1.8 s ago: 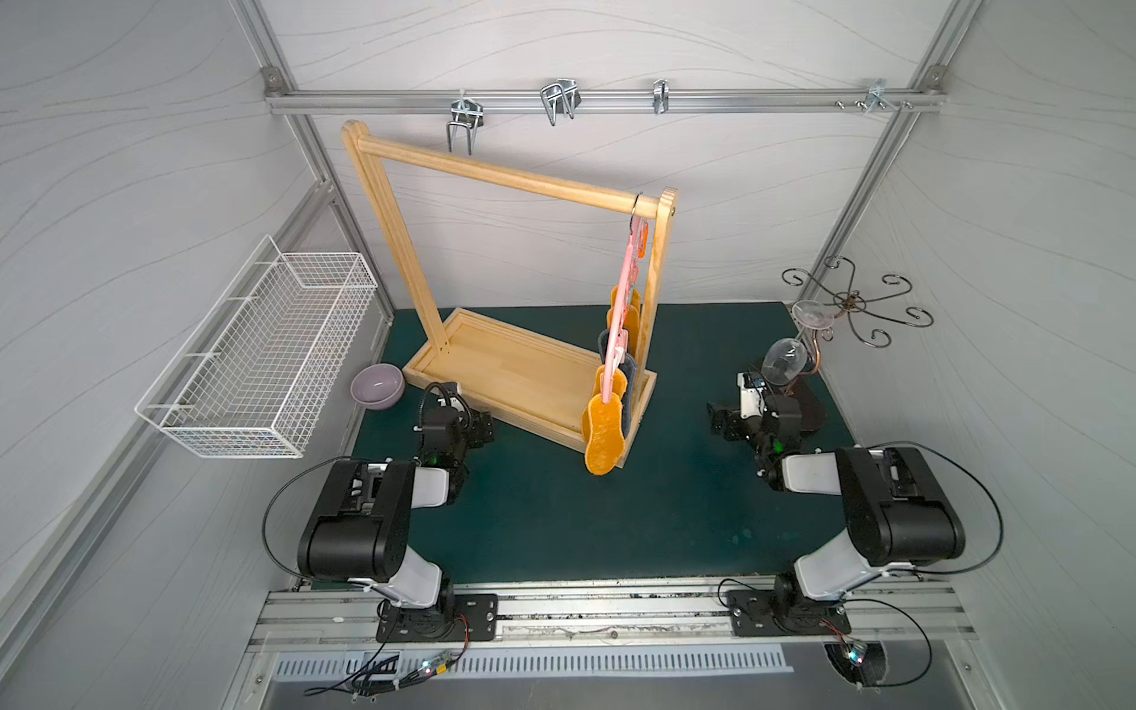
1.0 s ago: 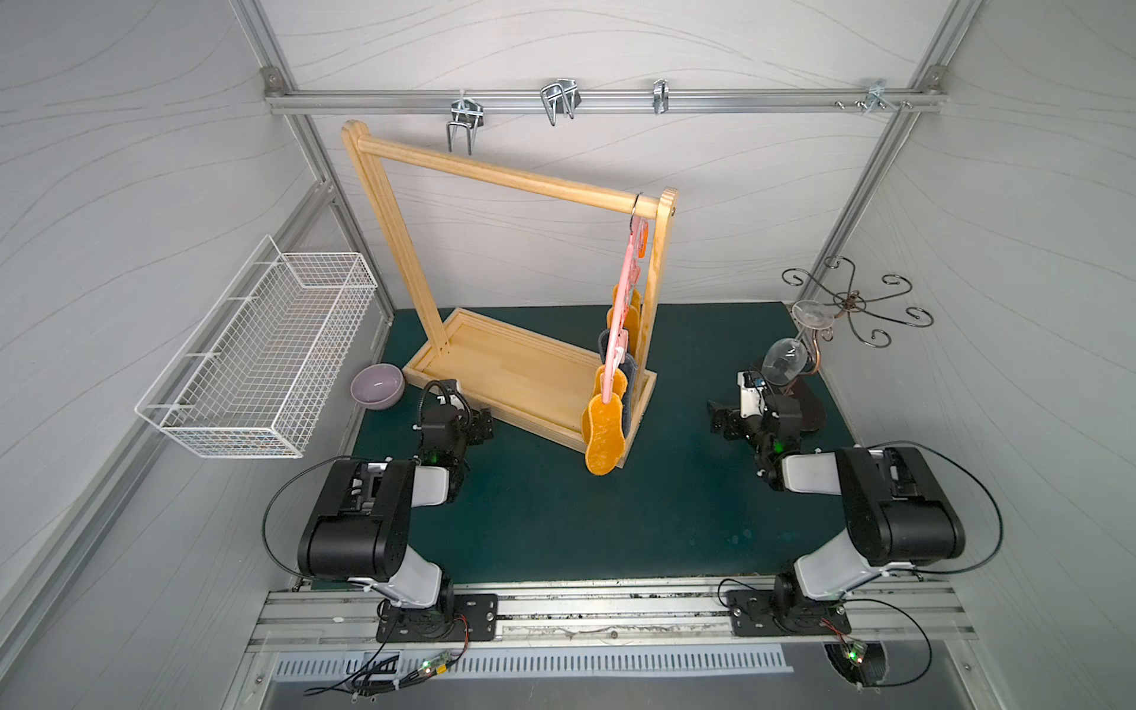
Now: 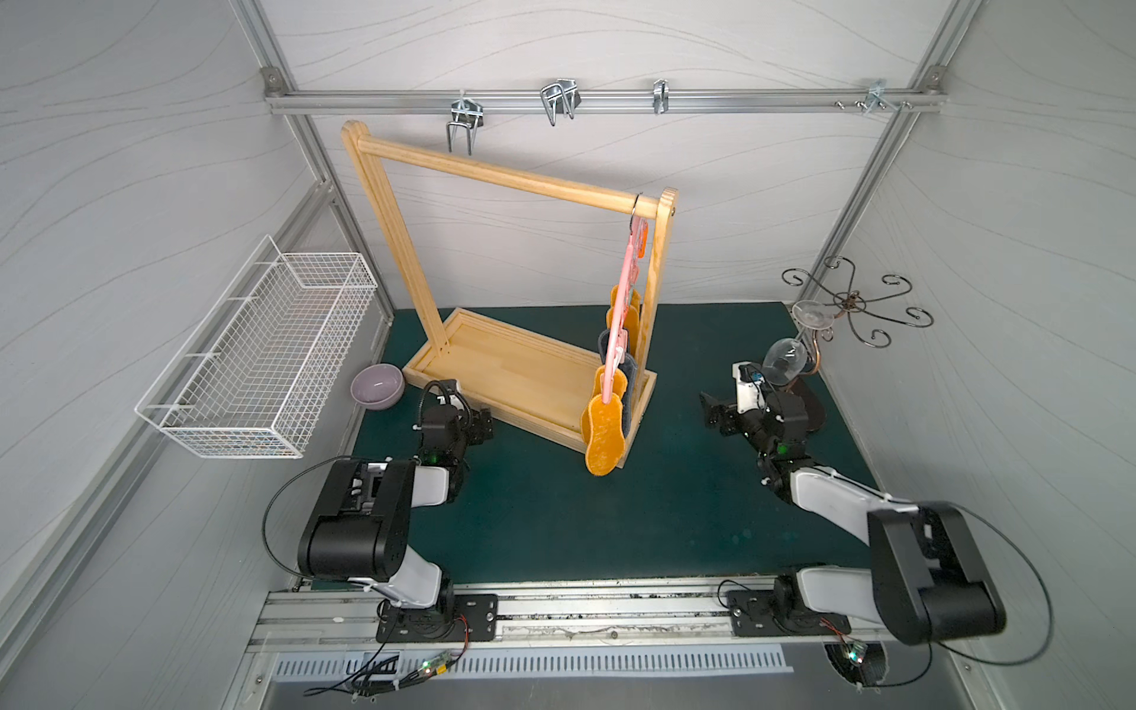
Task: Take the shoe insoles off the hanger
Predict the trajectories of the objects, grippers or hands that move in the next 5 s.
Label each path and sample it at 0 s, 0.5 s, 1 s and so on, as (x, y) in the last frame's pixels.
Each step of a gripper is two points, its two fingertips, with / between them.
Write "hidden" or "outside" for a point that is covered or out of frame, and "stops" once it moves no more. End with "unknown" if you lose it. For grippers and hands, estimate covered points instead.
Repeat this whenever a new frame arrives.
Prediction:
wooden rack: (515, 311) (515, 311) (515, 311) (515, 311) (515, 311) (518, 311) (523, 311) (525, 311) (525, 311) (525, 311) (538, 312)
pink clip hanger: (625, 295) (625, 295) (625, 295) (624, 295) (619, 295) (620, 290) (627, 282) (637, 277) (632, 279) (629, 280) (644, 279)
orange insole: (603, 435) (605, 436) (604, 436) (602, 436) (599, 432) (588, 424) (575, 414) (582, 401) (573, 410) (577, 410) (585, 406)
orange insole: (621, 334) (621, 334) (621, 334) (621, 334) (624, 335) (631, 339) (638, 345) (648, 346) (644, 346) (642, 345) (653, 344)
orange insole: (625, 318) (625, 318) (625, 318) (625, 318) (629, 320) (638, 327) (647, 335) (666, 341) (657, 335) (654, 333) (665, 332)
robot's right gripper: (701, 395)/(740, 386) (710, 387)/(753, 384) (696, 402)/(737, 405) (637, 435)/(675, 432) (620, 422)/(654, 425) (625, 425)/(652, 428) (634, 419)/(660, 423) (691, 430)/(721, 439) (648, 425)/(678, 427) (637, 424)/(664, 427) (651, 418)/(677, 423)

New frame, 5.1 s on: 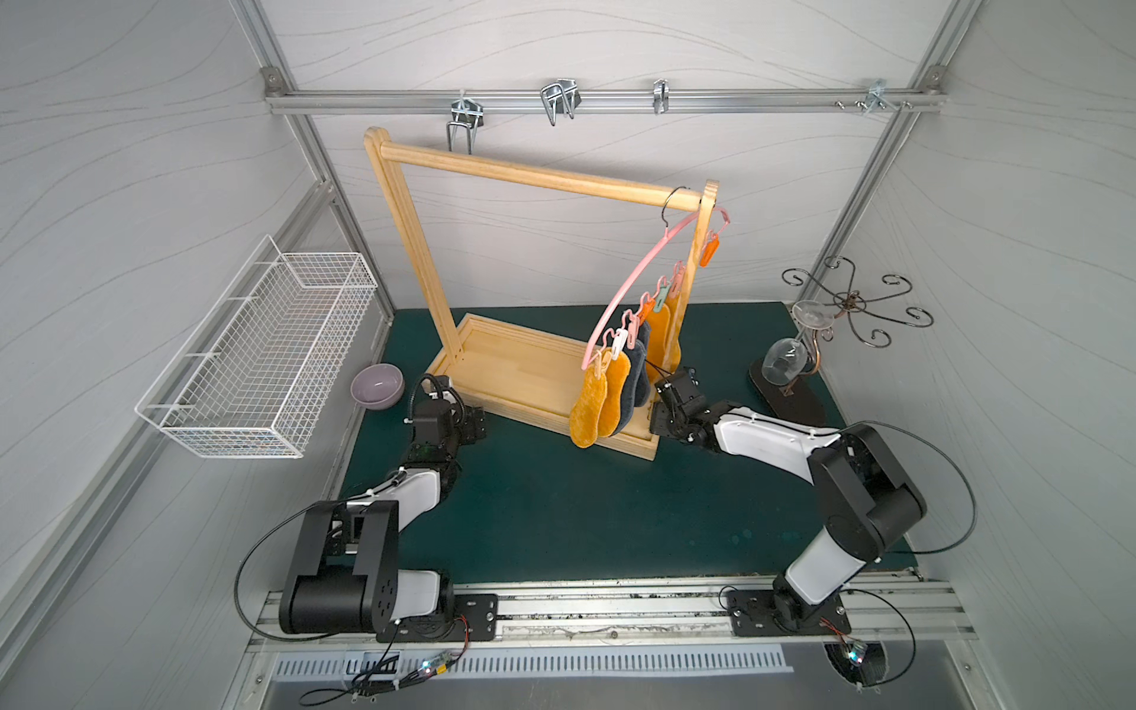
wooden rack: (543, 312) (545, 313) (566, 316) (580, 318) stops
pink clip hanger: (650, 279) (656, 279) (677, 288) (694, 291) (697, 289) (693, 295) stops
orange insole: (588, 405) (591, 402) (615, 407) (635, 413) (633, 412) (638, 419) (639, 419) (641, 425) stops
orange insole: (611, 394) (610, 392) (635, 396) (652, 400) (656, 403) (658, 405) (655, 405) (658, 408) stops
dark gray insole: (627, 387) (625, 392) (651, 387) (669, 387) stops
dark gray insole: (639, 367) (646, 367) (665, 366) (680, 371) (686, 377) (683, 370) stops
orange insole: (659, 344) (668, 343) (683, 341) (696, 344) (701, 351) (695, 344) (694, 343) (700, 349) (693, 348) stops
orange insole: (669, 332) (687, 333) (695, 329) (706, 333) (711, 341) (703, 330) (703, 329) (707, 339) (700, 335) stops
robot's left gripper: (433, 411)/(475, 408) (433, 412)/(476, 408) (433, 410)/(475, 407) (433, 410)/(476, 407) (435, 409)/(477, 406) (435, 410)/(478, 407) (437, 412)/(479, 409) (445, 406)/(487, 407) (460, 375)/(500, 378) (434, 360)/(479, 358) (441, 363)/(486, 363)
robot's right gripper: (656, 418)/(682, 423) (648, 423)/(673, 427) (662, 430)/(684, 436) (688, 435)/(712, 443) (706, 412)/(734, 420) (661, 439)/(685, 417) (642, 431)/(665, 405) (640, 416)/(646, 409) (639, 416)/(641, 413) stops

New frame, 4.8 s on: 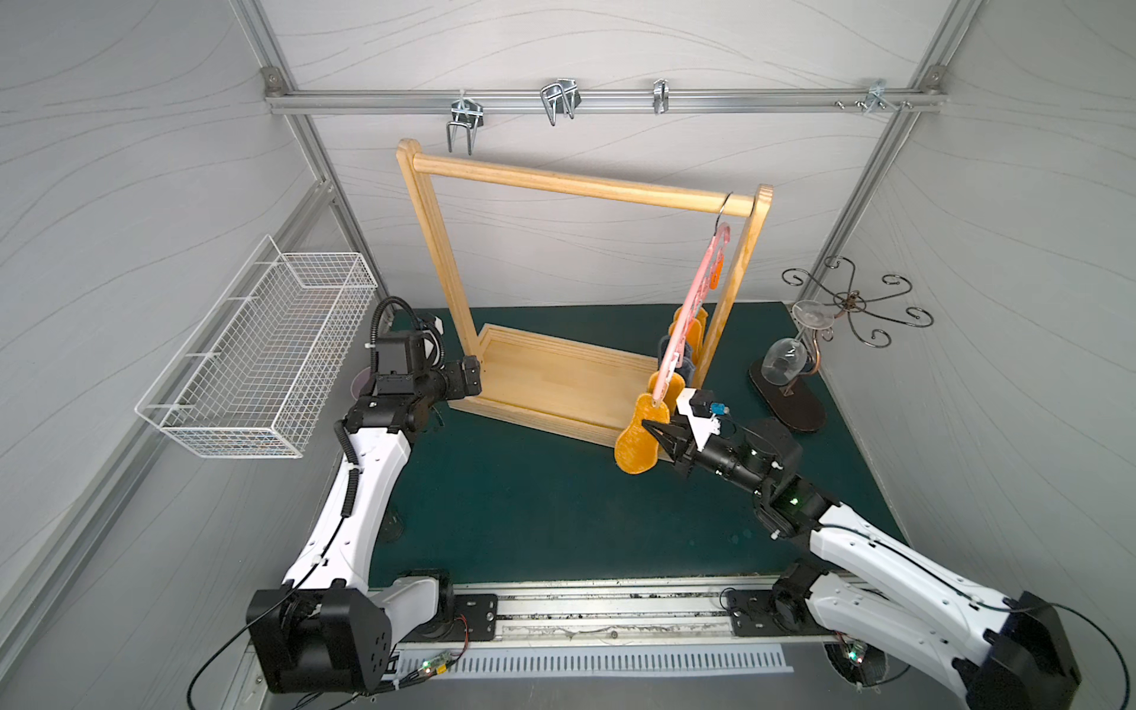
orange insole: (641, 433) (632, 433) (623, 433) (616, 435) (613, 435) (611, 439) (612, 446) (615, 452) (617, 458) (618, 460) (607, 461)
robot's left gripper: (431, 368)/(477, 365) (479, 371)/(515, 378) (557, 411)/(570, 440) (588, 433)/(593, 458) (596, 453)/(596, 455) (593, 463)/(593, 464) (592, 469)/(592, 471) (593, 475)/(593, 477) (595, 483)/(595, 485) (593, 485)/(593, 486) (584, 476)/(584, 477)
robot's right gripper: (643, 422)/(645, 419) (640, 425)/(642, 423) (631, 413)/(632, 413) (627, 410)/(627, 409) (625, 407)/(625, 406) (632, 419)/(639, 401) (655, 435)/(671, 402) (664, 422)/(674, 394) (664, 418)/(669, 389) (666, 410)/(668, 396) (665, 403)/(667, 392)

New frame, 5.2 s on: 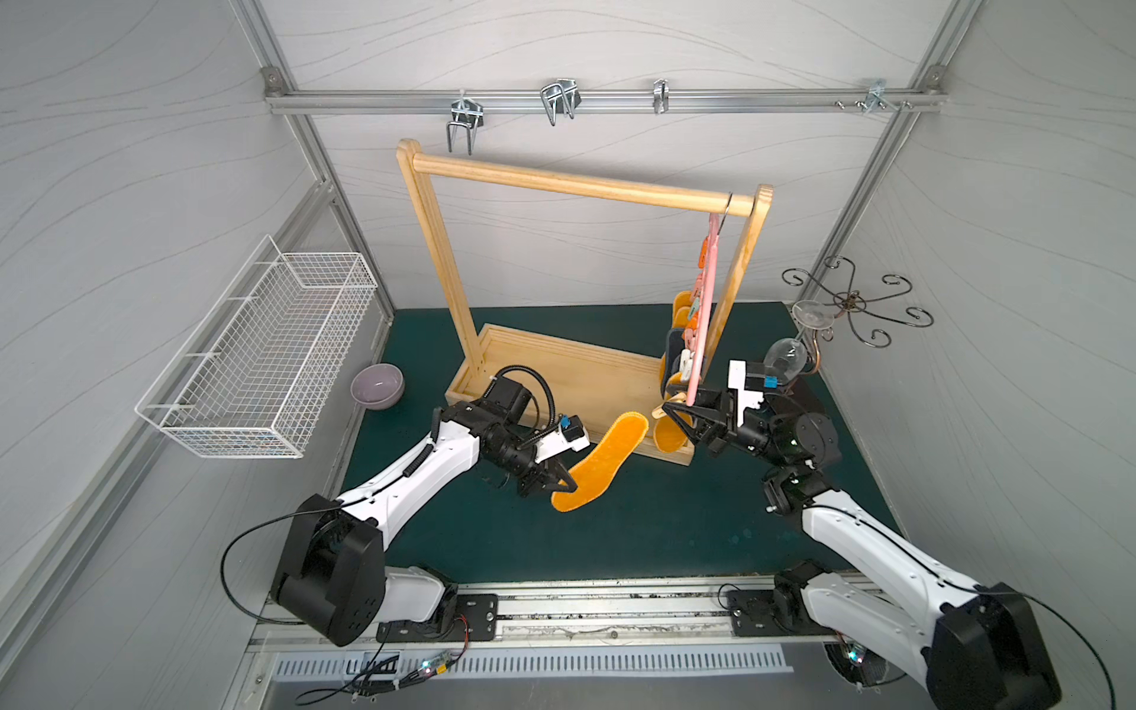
orange insole: (600, 461) (568, 453) (530, 458) (508, 478) (511, 475) (519, 456) (531, 429) (538, 420) (540, 424) (539, 428) (533, 443)
robot's left gripper: (575, 486)/(575, 487) (545, 477)/(545, 478) (508, 485)/(508, 486) (485, 503)/(486, 504) (490, 501)/(490, 502) (501, 473)/(502, 474) (515, 452)/(516, 453) (526, 455)/(526, 457) (526, 460)/(527, 462) (526, 459)/(526, 460) (506, 440)/(514, 451)
robot's right gripper: (665, 404)/(668, 387) (665, 415)/(674, 390) (662, 434)/(676, 404) (661, 436)/(675, 407) (651, 454)/(668, 425) (641, 473)/(657, 443) (590, 502)/(604, 471) (549, 463)/(566, 436) (542, 445)/(551, 429) (535, 442)/(536, 441) (534, 452)/(534, 451)

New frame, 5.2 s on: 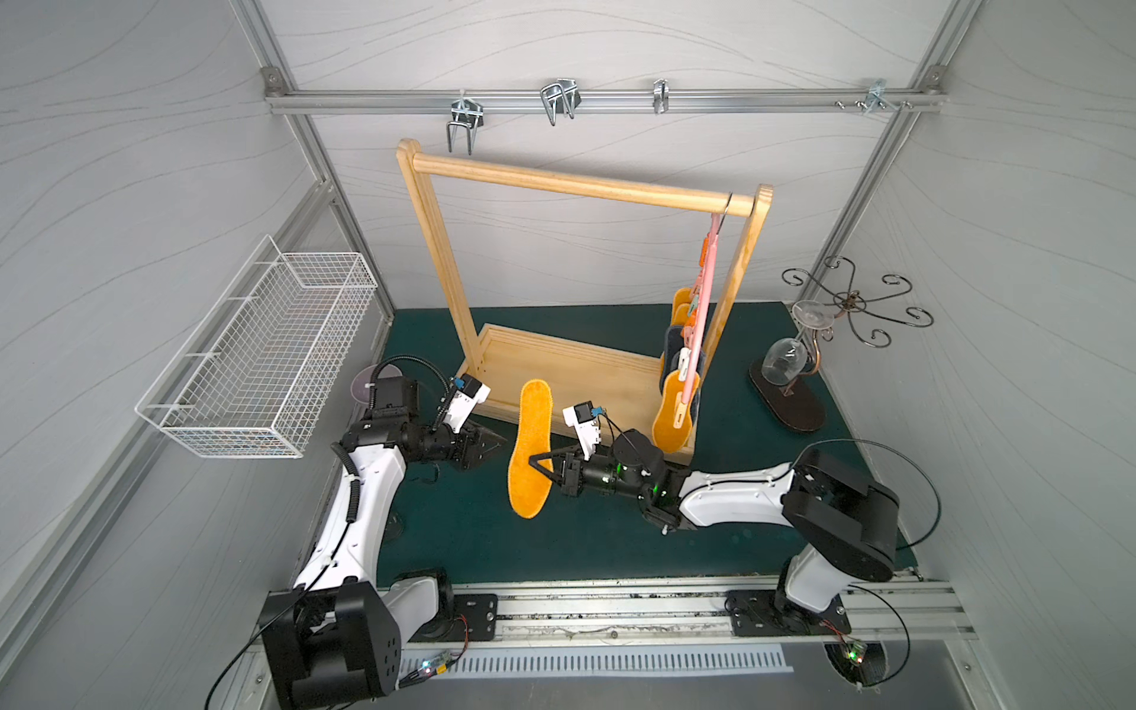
orange insole: (531, 449) (525, 474) (522, 493) stops
robot's left gripper: (492, 433)/(504, 442) (459, 422)/(477, 428) (435, 417)/(456, 419) stops
robot's right gripper: (531, 460)/(531, 460) (525, 484)/(526, 484) (518, 496)/(519, 497) (519, 498)/(526, 502) (521, 494)/(536, 500) (526, 491)/(544, 499) (557, 491)/(575, 491) (590, 502)/(605, 485) (652, 463)/(675, 441) (684, 422)/(717, 401) (665, 420)/(680, 404)

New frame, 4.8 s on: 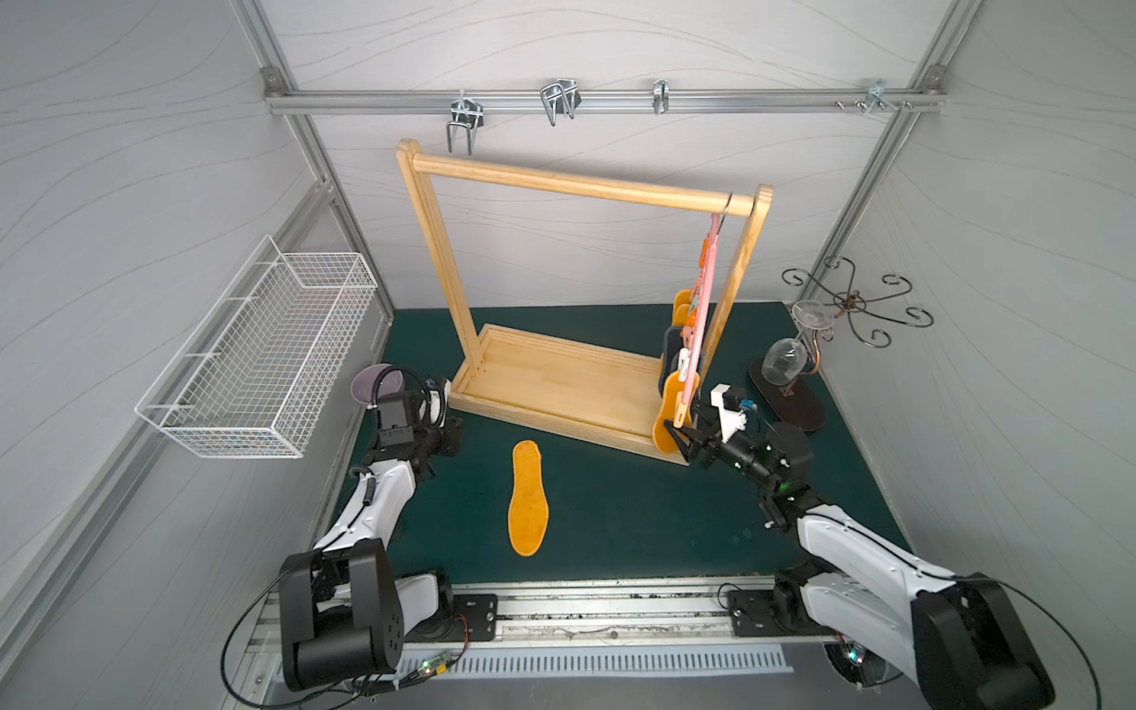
orange insole: (673, 412) (657, 412) (646, 415) (639, 412) (632, 413) (622, 416) (616, 420) (613, 424) (611, 428) stops
orange insole: (683, 321) (683, 321) (705, 328) (703, 335) (688, 331) (701, 337) (706, 338) (705, 337) stops
robot's left gripper: (441, 421)/(461, 424) (443, 421)/(462, 424) (463, 420)/(480, 426) (534, 400)/(545, 413) (579, 431)/(585, 445) (595, 438)/(597, 445) (594, 449)/(594, 450) (592, 455)/(592, 455) (590, 457)/(590, 458) stops
robot's right gripper: (666, 422)/(688, 402) (659, 420)/(663, 414) (649, 419)/(650, 418) (644, 415)/(645, 414) (633, 418)/(634, 417) (623, 418)/(623, 417) (623, 418)/(626, 408) (654, 393)/(662, 380) (656, 372)/(661, 353) (653, 352)/(656, 342) (654, 350)/(656, 341)

